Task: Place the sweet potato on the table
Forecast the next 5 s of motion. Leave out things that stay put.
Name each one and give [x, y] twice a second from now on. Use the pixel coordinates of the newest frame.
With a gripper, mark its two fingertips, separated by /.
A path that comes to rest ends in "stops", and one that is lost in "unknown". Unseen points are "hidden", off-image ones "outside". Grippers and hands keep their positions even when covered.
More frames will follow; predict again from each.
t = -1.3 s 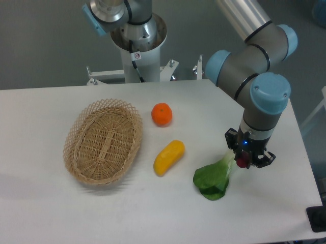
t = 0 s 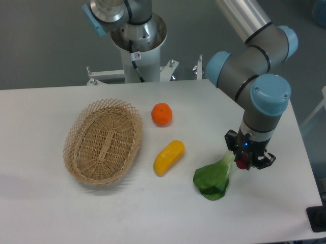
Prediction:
purple sweet potato: [246, 155] [229, 166] [207, 178] [185, 195] [164, 200] [154, 199] [149, 201] [154, 205] stops
gripper: [248, 165]/[240, 161] [230, 176]/[223, 172] [207, 189]/[200, 185] [186, 209]/[178, 205] [162, 213]/[156, 208] [154, 213]/[145, 207] [149, 208]/[135, 197] [153, 211]/[131, 193] [157, 214]/[134, 196] [192, 205]/[167, 186] [220, 182]/[197, 162]

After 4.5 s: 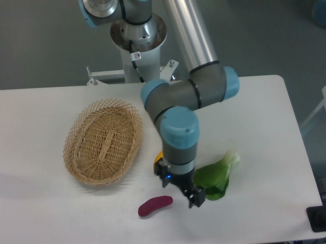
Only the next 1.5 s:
gripper: [192, 205]/[167, 186] [220, 182]/[197, 162] [244, 171]/[220, 151] [261, 159]/[237, 139]

